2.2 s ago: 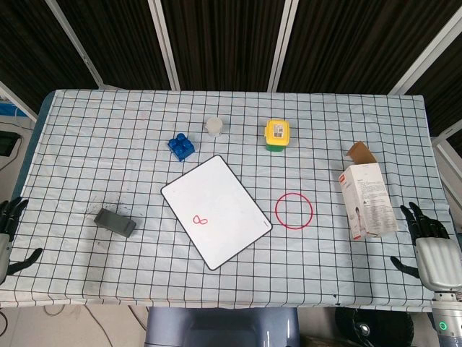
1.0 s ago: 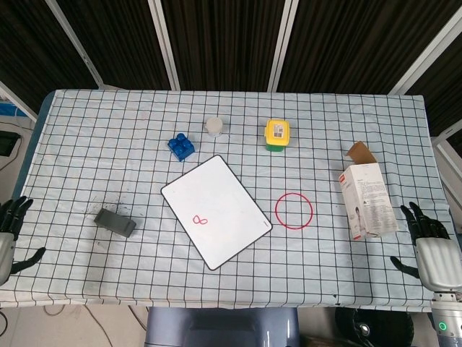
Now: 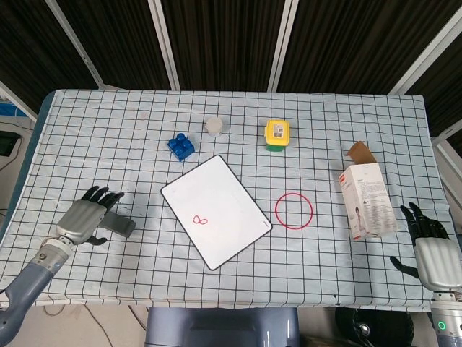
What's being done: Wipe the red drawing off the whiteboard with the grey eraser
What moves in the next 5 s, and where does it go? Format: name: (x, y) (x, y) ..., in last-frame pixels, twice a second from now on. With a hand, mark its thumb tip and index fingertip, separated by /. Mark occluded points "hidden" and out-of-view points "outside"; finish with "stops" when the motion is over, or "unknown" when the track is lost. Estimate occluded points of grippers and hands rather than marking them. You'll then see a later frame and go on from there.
grey eraser: (115, 223) (115, 223) (115, 223) (115, 223) (115, 223) (121, 218) (131, 210) (163, 199) (186, 208) (196, 212) (201, 215)
left robot hand: (106, 239)/(123, 194) (112, 236)/(134, 197) (113, 233)/(127, 206) (111, 233)/(123, 211) (111, 232)/(121, 213) (117, 227)/(126, 208) (126, 219)/(135, 200) (157, 207)/(167, 190) (180, 217)/(191, 200) (189, 220)/(202, 203) (194, 223)/(206, 207)

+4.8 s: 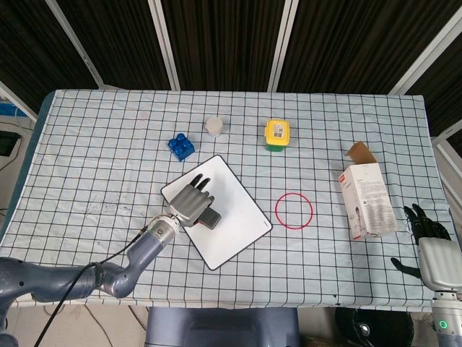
grey eraser: (203, 213) (197, 218) (196, 220) (204, 209) (201, 197) (163, 186) (110, 202) (109, 205) stops
left robot hand: (196, 220)/(209, 205) (191, 226)/(203, 210) (190, 228)/(203, 212) (197, 217)/(209, 201) (194, 206)/(206, 188) (158, 196)/(167, 176) (106, 212)/(113, 192) (105, 214)/(111, 196) (108, 219)/(117, 193) (103, 222)/(118, 181) (81, 231)/(94, 181)

